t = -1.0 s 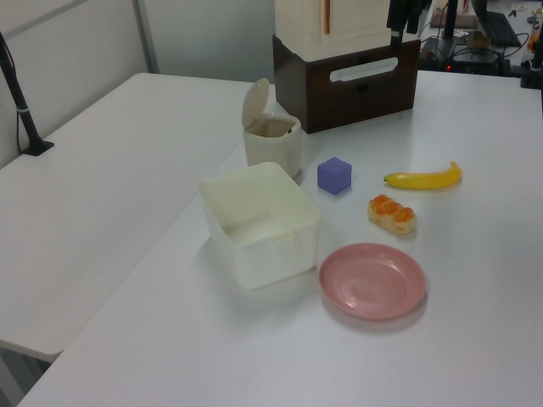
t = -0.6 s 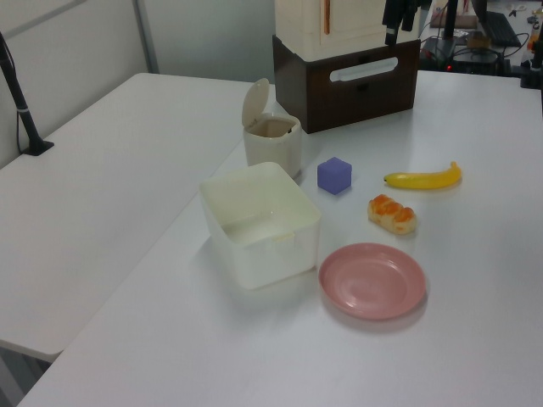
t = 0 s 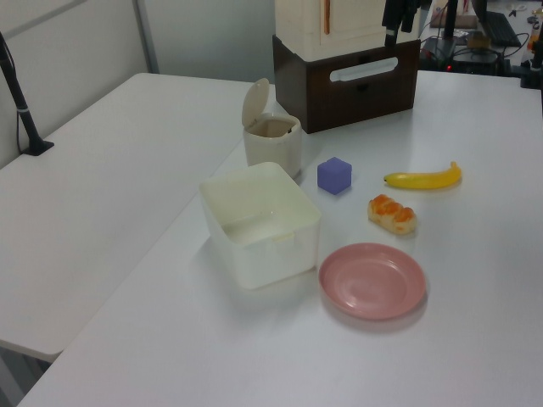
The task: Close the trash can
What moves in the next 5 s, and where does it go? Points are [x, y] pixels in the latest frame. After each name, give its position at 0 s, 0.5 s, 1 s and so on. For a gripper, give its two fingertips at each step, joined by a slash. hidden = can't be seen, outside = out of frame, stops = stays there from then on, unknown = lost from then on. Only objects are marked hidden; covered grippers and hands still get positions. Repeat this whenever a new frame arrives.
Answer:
gripper: [406, 34]/[390, 47] [406, 35]/[390, 49] [405, 36]/[390, 50] [405, 37]/[390, 50] [400, 42]/[387, 54] [350, 66]/[350, 66] [304, 76]/[303, 76] [282, 55]/[282, 55] [257, 69]/[256, 69] [249, 72]/[249, 72] [261, 92]/[260, 92]

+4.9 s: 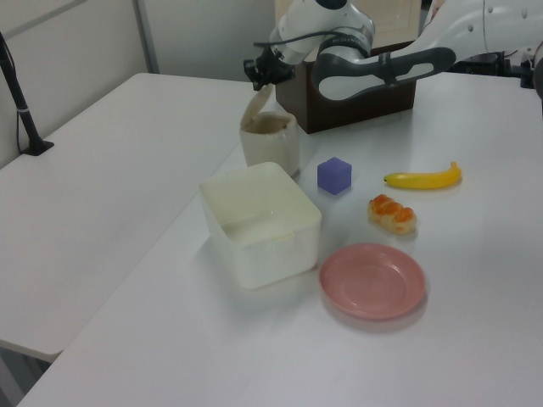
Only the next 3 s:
small cream trash can with hinged lid: [269, 138] [272, 143] [274, 148] stops
gripper: [256, 88]/[256, 88] [275, 104]/[275, 104] [287, 121]/[287, 121] [290, 124]/[290, 124] [288, 116]/[286, 117] [305, 82]/[297, 83] [376, 62]/[371, 69]

